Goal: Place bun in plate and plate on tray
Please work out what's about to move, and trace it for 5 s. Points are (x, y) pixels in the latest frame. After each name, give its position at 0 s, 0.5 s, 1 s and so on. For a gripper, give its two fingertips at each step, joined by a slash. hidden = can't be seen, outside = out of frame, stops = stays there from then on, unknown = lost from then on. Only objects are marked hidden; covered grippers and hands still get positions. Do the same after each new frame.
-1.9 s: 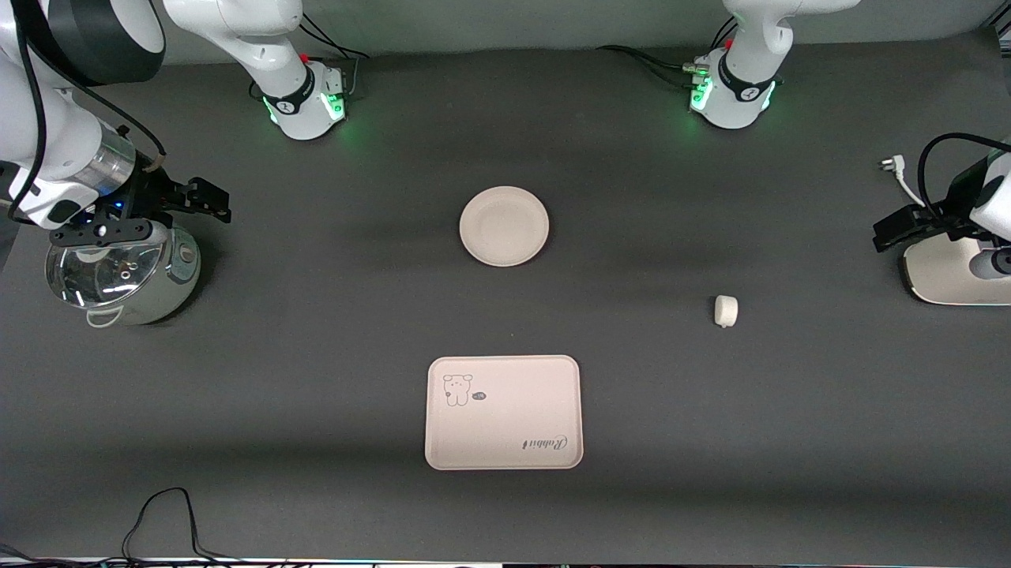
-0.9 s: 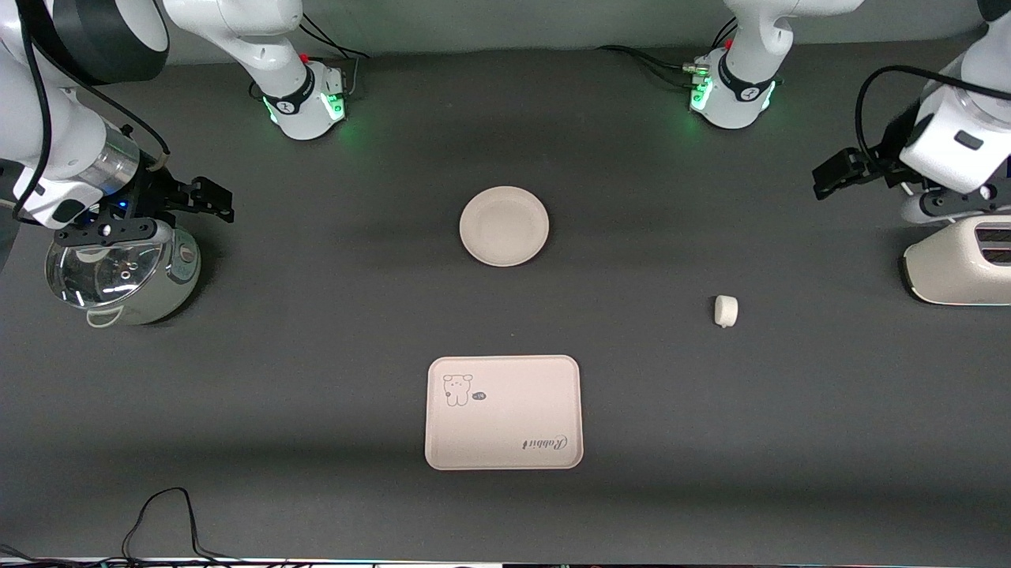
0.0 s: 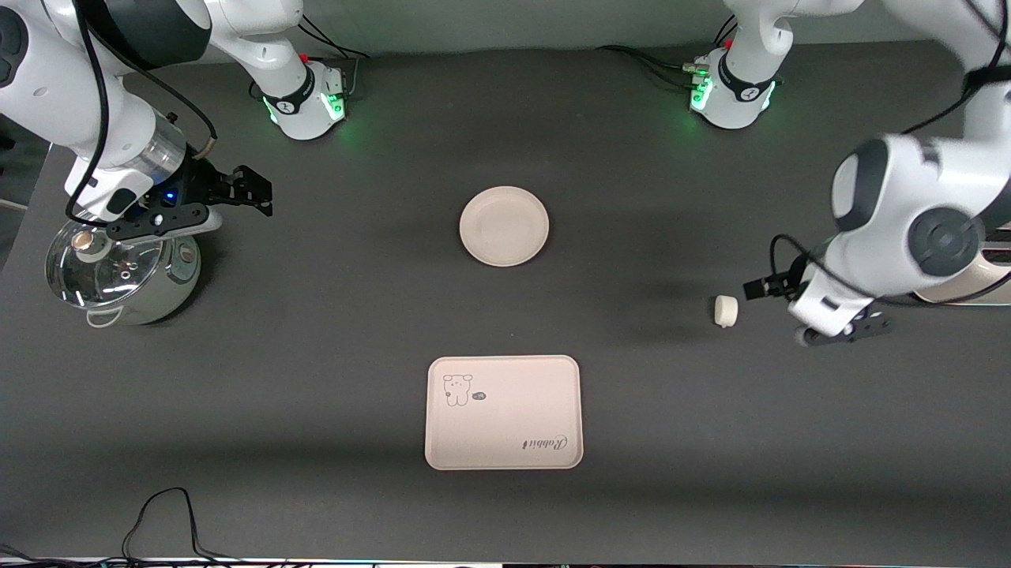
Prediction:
small white bun: (725, 311) (725, 311) hidden hidden hidden (761, 293) hidden hidden hidden hidden hidden
robot's left gripper: (752, 292)/(803, 283) (712, 312)/(756, 307) (703, 306)/(745, 306) (704, 308)/(737, 307) (719, 311)/(725, 311) (753, 296)/(758, 296) (691, 259)/(696, 259) (541, 245)/(546, 244) (497, 242)/(500, 241) (503, 233)/(506, 232) (488, 232)/(518, 226)
robot's right gripper: (214, 222)/(268, 211) (264, 229)/(317, 216) (329, 224)/(381, 212) (333, 230)/(385, 218) (338, 233)/(389, 220) (343, 234)/(394, 222) (346, 237)/(396, 225) (346, 239)/(392, 232) stops

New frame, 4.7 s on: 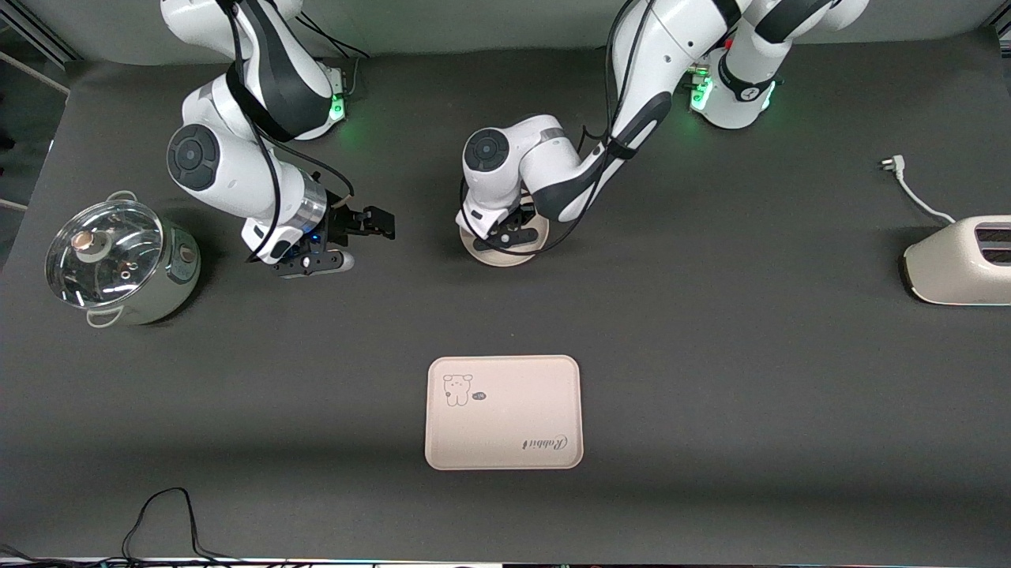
robot's left gripper: (498, 231)/(511, 228) (483, 232)/(521, 224) (482, 232)/(521, 224) (482, 232)/(521, 224) (484, 234)/(523, 226) (516, 270)/(558, 257) (626, 316)/(680, 302) (803, 315)/(866, 304) (907, 257)/(977, 240) (876, 263)/(941, 250) (857, 270)/(921, 258)
robot's right gripper: (348, 240)/(391, 234) (349, 240)/(392, 234) (351, 241)/(394, 235) (351, 243)/(394, 237) (351, 244)/(394, 238) (381, 245)/(424, 236) (439, 248)/(479, 238) (440, 245)/(477, 236) (444, 240)/(480, 230) (453, 241)/(465, 238) (460, 240)/(462, 239)

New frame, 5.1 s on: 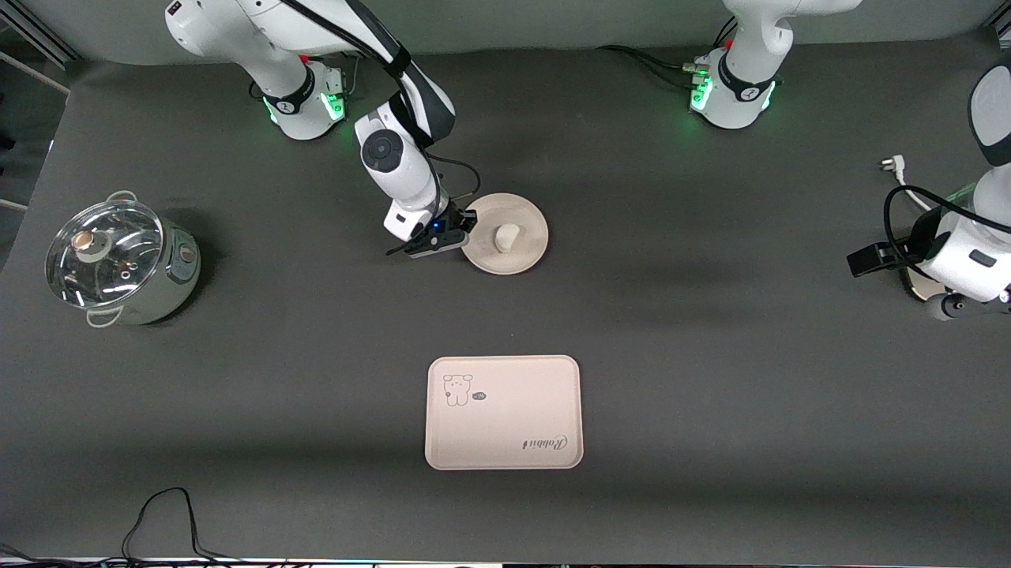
small white bun: (507, 238) (506, 258) (504, 350) (509, 408) (515, 429) (519, 429) stops
round cream plate: (504, 234) (502, 254) (500, 344) (506, 403) (511, 422) stops
robot's left gripper: (856, 270)/(921, 258) (853, 270)/(917, 258) (853, 270)/(917, 259) (852, 271)/(916, 259) (850, 269)/(914, 258) (852, 269)/(916, 257) (852, 269)/(916, 257) (852, 269)/(916, 257) (853, 269)/(916, 257) (865, 257)/(928, 244) (862, 251)/(925, 238)
robot's right gripper: (460, 240)/(462, 240) (453, 259)/(455, 259) (443, 340)/(445, 339) (461, 404)/(463, 404) (459, 416)/(462, 416) (449, 417)/(474, 418) (408, 389)/(454, 387) (250, 333)/(299, 327) (165, 275)/(219, 271) (180, 226)/(233, 219) (191, 195)/(247, 192)

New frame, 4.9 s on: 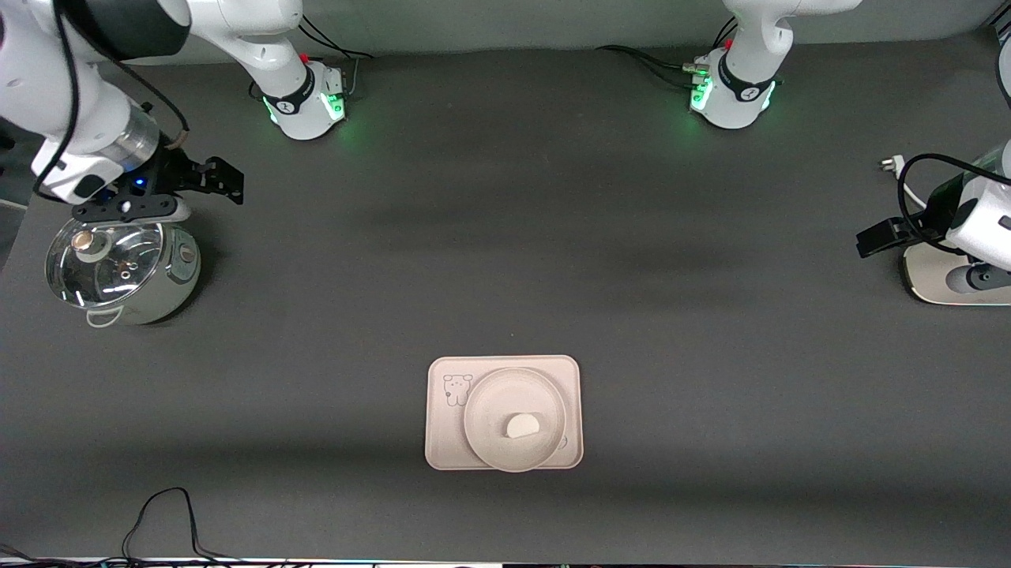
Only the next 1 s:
robot's right gripper: (185, 203)/(240, 198) (174, 203)/(229, 202) (137, 229)/(195, 231)

